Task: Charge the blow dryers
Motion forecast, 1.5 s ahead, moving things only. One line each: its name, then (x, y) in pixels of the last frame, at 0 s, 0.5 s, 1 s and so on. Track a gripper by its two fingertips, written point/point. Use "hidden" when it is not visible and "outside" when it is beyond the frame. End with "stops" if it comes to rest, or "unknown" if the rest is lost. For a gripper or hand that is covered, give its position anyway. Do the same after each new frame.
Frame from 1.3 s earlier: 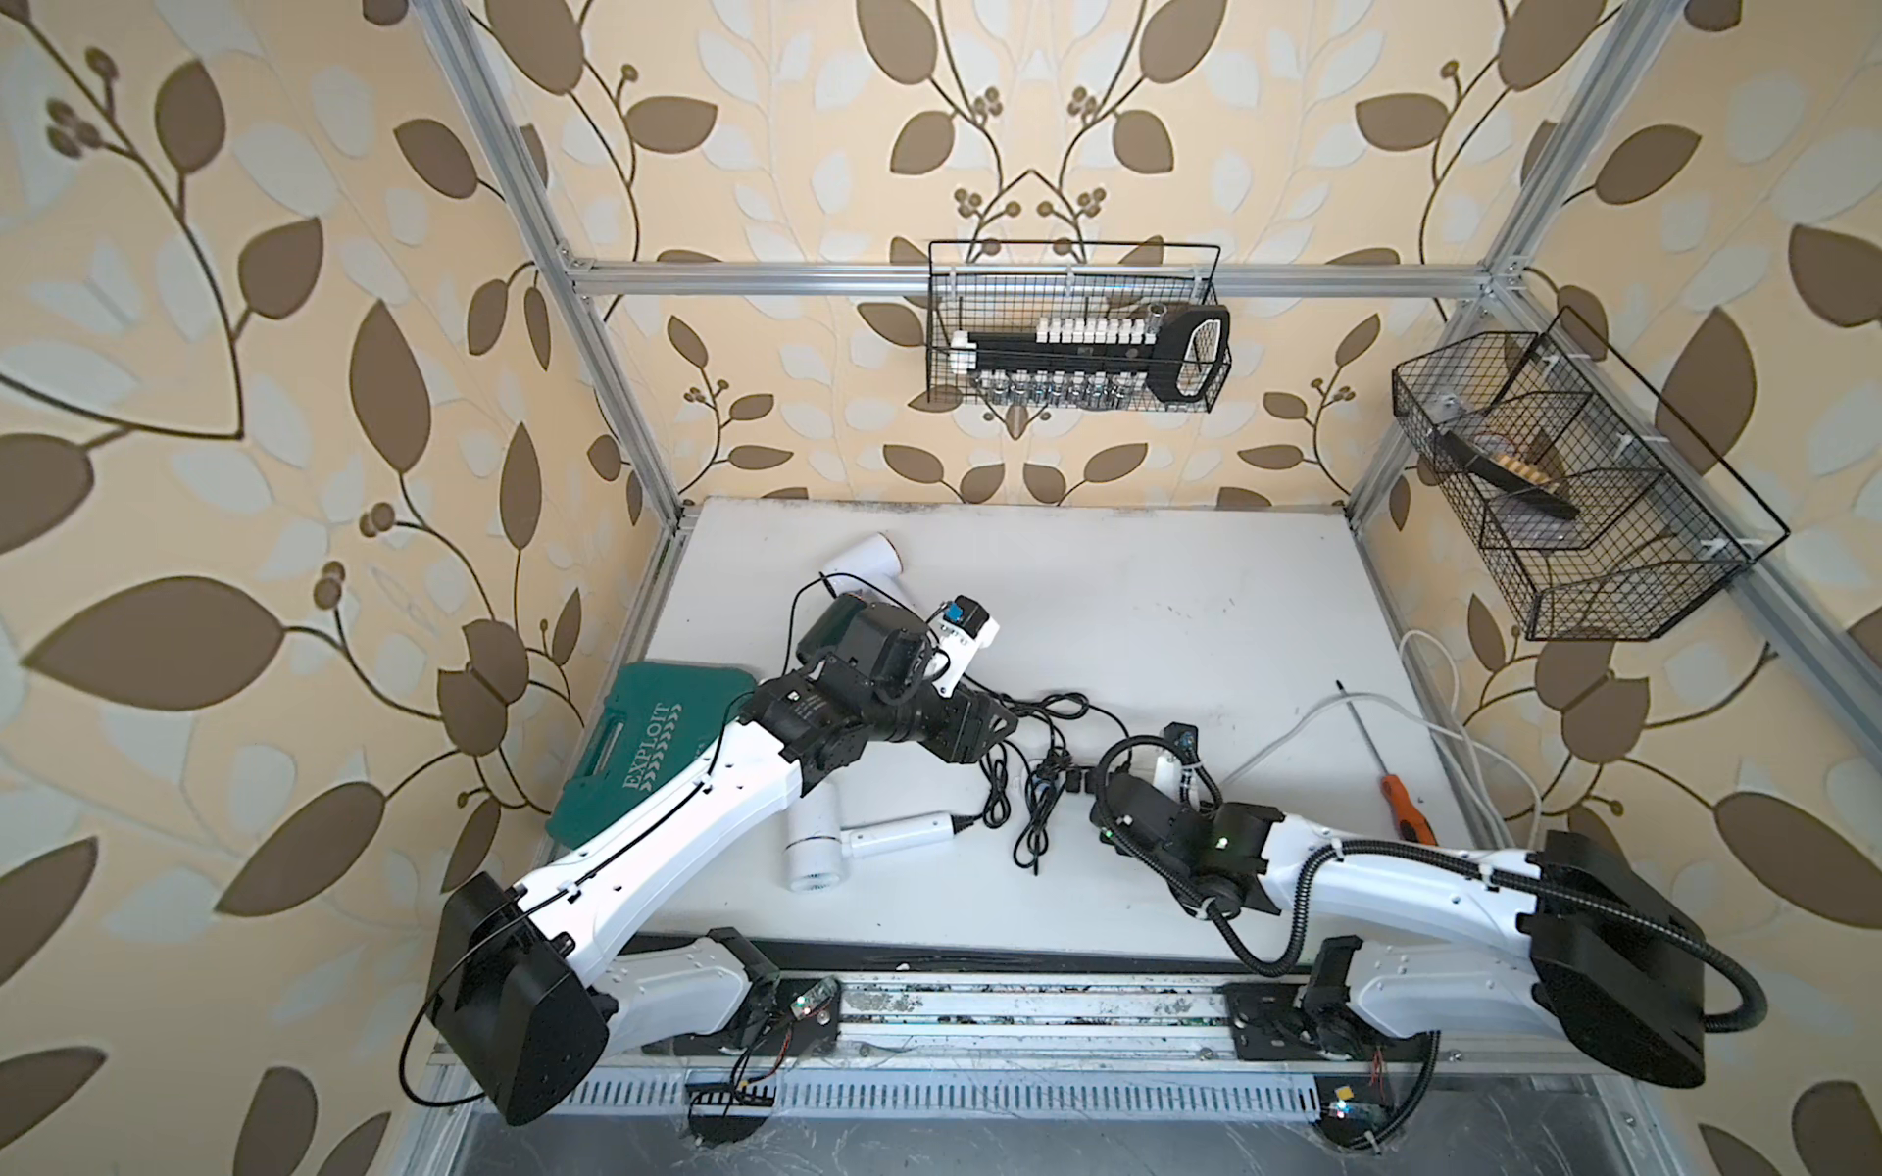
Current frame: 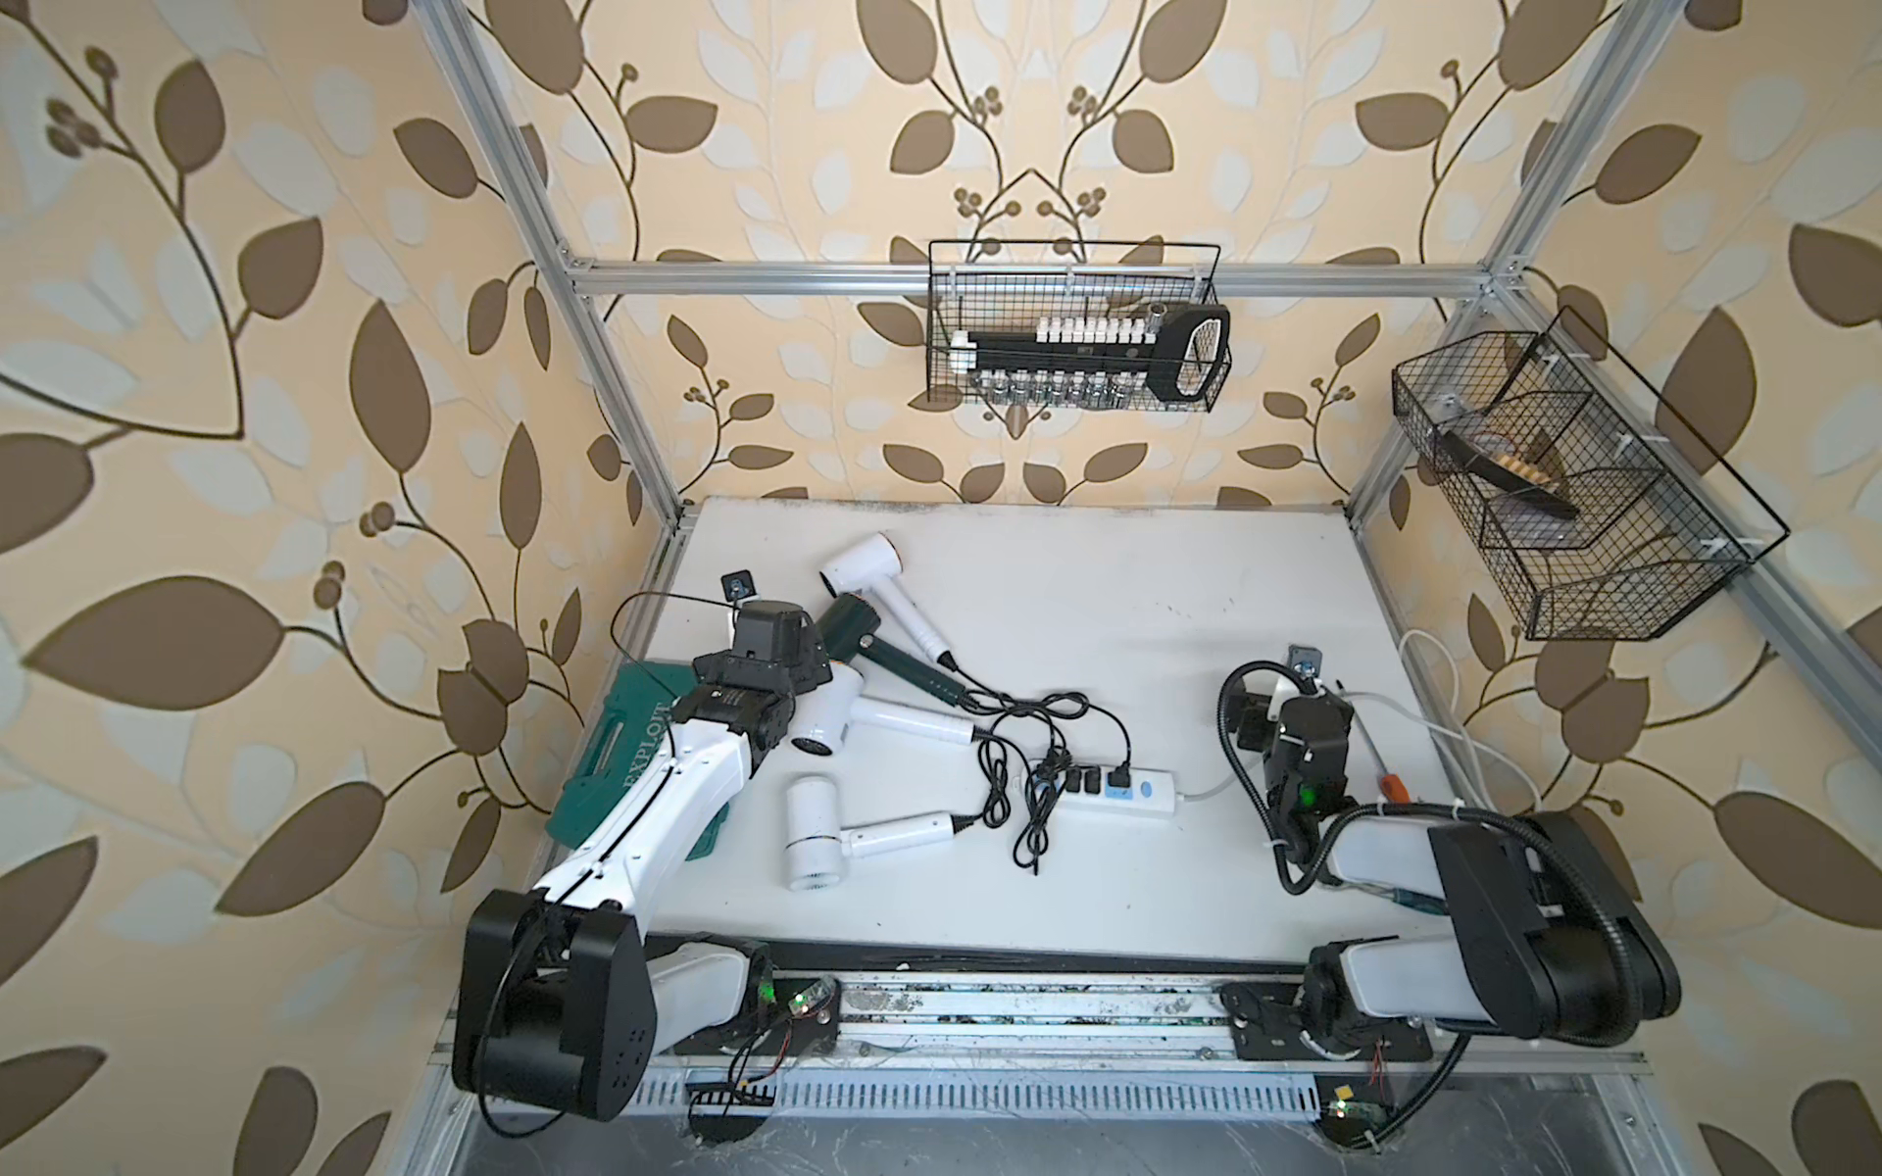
robot's left gripper: (728, 665)/(802, 645) (742, 681)/(812, 673) (770, 670)/(835, 672) (776, 669)/(841, 672)

